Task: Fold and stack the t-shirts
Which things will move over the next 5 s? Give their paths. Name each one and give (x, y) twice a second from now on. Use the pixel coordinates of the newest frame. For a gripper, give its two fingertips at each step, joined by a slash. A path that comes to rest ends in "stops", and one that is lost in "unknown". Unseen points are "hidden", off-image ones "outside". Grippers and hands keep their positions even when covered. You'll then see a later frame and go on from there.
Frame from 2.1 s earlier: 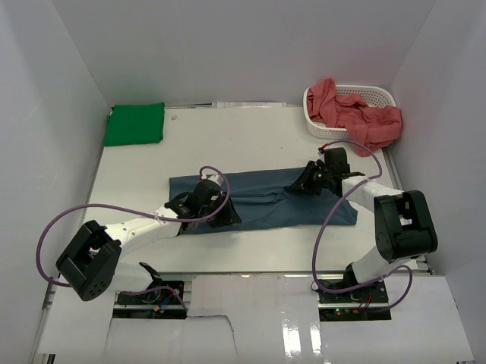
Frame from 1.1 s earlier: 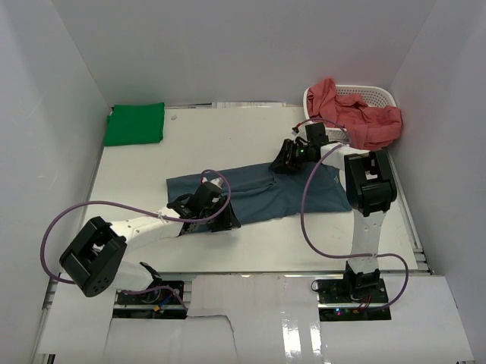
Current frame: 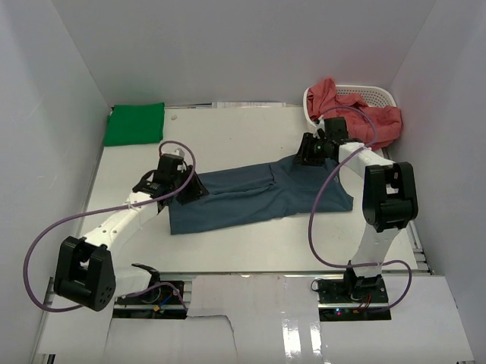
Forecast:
robot's left gripper: (199, 196)/(208, 192) (191, 197)/(200, 192) (190, 197)/(198, 193) (186, 194)/(195, 190) (180, 195)/(189, 190) (170, 194)/(178, 189) (169, 193)/(177, 187) (178, 185)/(187, 180) (189, 185)/(198, 182) (182, 188)/(192, 185) (177, 193)/(186, 190)
robot's right gripper: (294, 161)/(302, 163) (295, 160)/(302, 161) (304, 158)/(313, 159) (296, 144)/(306, 145) (281, 164)/(290, 163) (276, 168)/(285, 166) (275, 166)/(285, 164) (289, 167)/(301, 165) (307, 198)/(318, 198) (308, 198)/(319, 198) (302, 188)/(313, 188)

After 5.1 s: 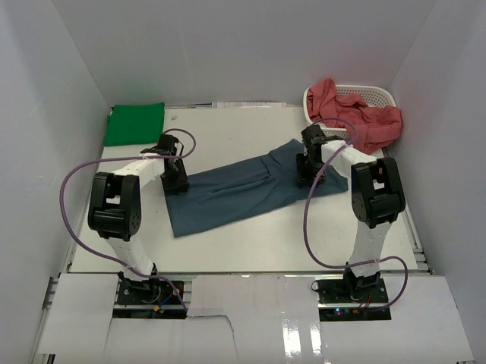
blue t-shirt: (254, 189) (243, 186) (233, 184) (239, 192) (244, 195) (244, 195) (245, 196) (245, 196) (245, 196) (245, 195) (246, 190)
robot's left gripper: (176, 194)/(186, 191) (171, 210)/(181, 206) (181, 225)/(191, 222) (204, 247)/(215, 244) (226, 269)/(238, 267) (230, 245)/(243, 242) (214, 187)/(227, 182) (231, 169)/(242, 165) (230, 167)/(241, 163) (223, 171)/(233, 167) (222, 166)/(232, 162)
robot's right gripper: (301, 186)/(313, 186) (285, 163)/(296, 163) (272, 147)/(283, 148) (264, 141)/(273, 143) (254, 136)/(262, 140) (257, 127)/(265, 132) (262, 123)/(268, 127) (264, 164)/(266, 171) (261, 166)/(262, 174) (257, 160)/(262, 167) (255, 155)/(260, 162)

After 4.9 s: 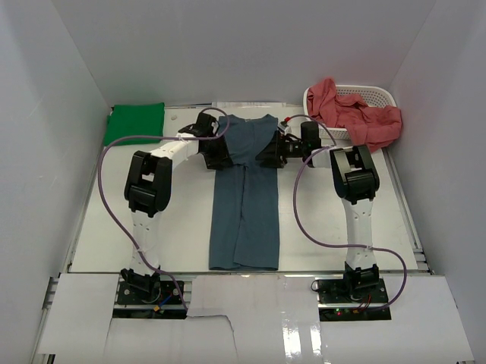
blue t-shirt: (245, 193) (247, 183) (247, 178) stops
robot's left gripper: (222, 168)/(232, 164) (222, 158)/(231, 154) (217, 150)/(226, 145) (197, 141)/(209, 136) (197, 223)/(209, 217) (207, 252)/(219, 245) (211, 245)/(223, 238) (212, 243)/(224, 236) stops
robot's right gripper: (256, 158)/(260, 164) (254, 146)/(259, 152) (259, 139)/(263, 146) (271, 137)/(283, 133) (281, 233)/(295, 233) (280, 246)/(292, 248) (272, 243)/(285, 246) (271, 242)/(280, 245) (274, 241)/(280, 243) stops

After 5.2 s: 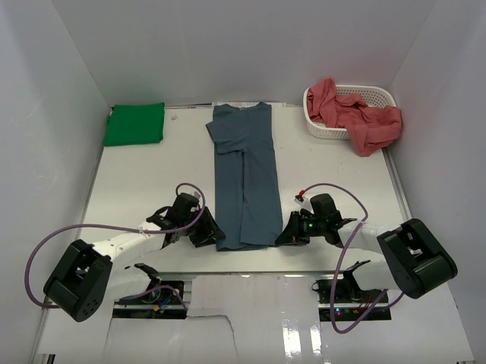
blue t-shirt: (247, 177) (247, 177) (247, 177) (247, 179) (247, 181) (248, 183) (248, 181) (248, 178) (247, 171) (247, 165) (246, 161)
robot's left gripper: (215, 241)/(224, 236) (215, 245)/(219, 243) (216, 245)/(223, 241) (222, 244)/(224, 243) (222, 246)/(222, 246) (221, 250)/(221, 250) (226, 243)/(226, 243) (228, 235)/(228, 235) (222, 223)/(222, 223) (225, 201)/(225, 201) (224, 184)/(224, 184)
robot's right gripper: (277, 242)/(277, 242) (276, 242)/(276, 242) (276, 243)/(276, 243) (276, 243)/(276, 243) (279, 245)/(279, 245) (284, 250)/(284, 250) (286, 248)/(286, 248) (281, 232)/(281, 232) (278, 215)/(278, 215) (273, 196)/(273, 196) (273, 183)/(273, 183)

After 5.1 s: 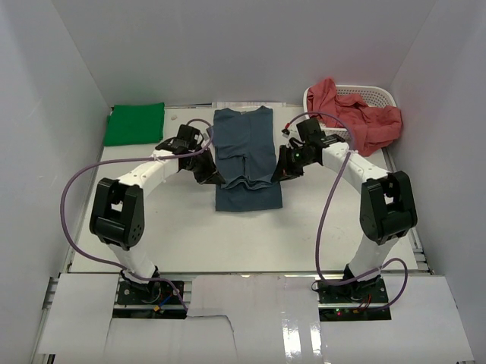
blue t-shirt: (246, 161) (245, 157) (245, 155) (245, 153) stops
robot's left gripper: (224, 182)/(224, 182) (222, 168)/(222, 168) (222, 162)/(222, 162) (222, 155)/(222, 155) (222, 157)/(222, 157) (223, 158)/(223, 158) (223, 156)/(223, 156) (217, 155)/(228, 148) (210, 136)/(223, 128) (203, 175)/(216, 169) (204, 193)/(217, 187)
robot's right gripper: (273, 181)/(273, 181) (271, 162)/(271, 162) (270, 158)/(270, 158) (269, 154)/(269, 154) (267, 152)/(267, 152) (268, 156)/(268, 156) (268, 153)/(268, 153) (266, 149)/(270, 150) (267, 134)/(277, 137) (272, 179)/(285, 184) (271, 183)/(284, 188)

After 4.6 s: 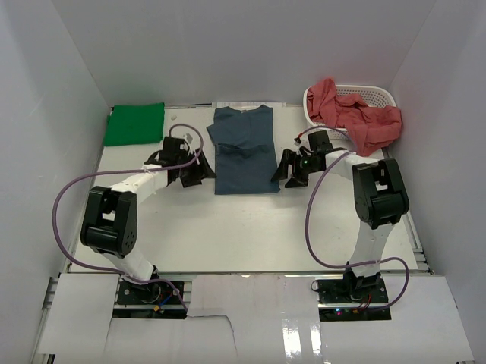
blue t-shirt: (245, 151) (245, 151) (245, 151) (246, 156) (248, 164) (250, 177) (250, 196) stops
robot's left gripper: (202, 181)/(216, 175) (204, 193)/(217, 186) (208, 191)/(221, 184) (216, 190)/(223, 186) (224, 192)/(224, 192) (223, 217)/(223, 217) (222, 238)/(222, 238) (212, 244)/(222, 241) (222, 224)/(223, 224) (243, 235)/(243, 235) (249, 232)/(249, 232)
robot's right gripper: (272, 180)/(285, 186) (271, 183)/(283, 188) (271, 185)/(276, 187) (273, 188)/(273, 188) (273, 190)/(274, 190) (278, 217)/(278, 217) (282, 241)/(282, 241) (276, 239)/(288, 240) (275, 229)/(277, 229) (251, 221)/(251, 221) (240, 219)/(240, 219)

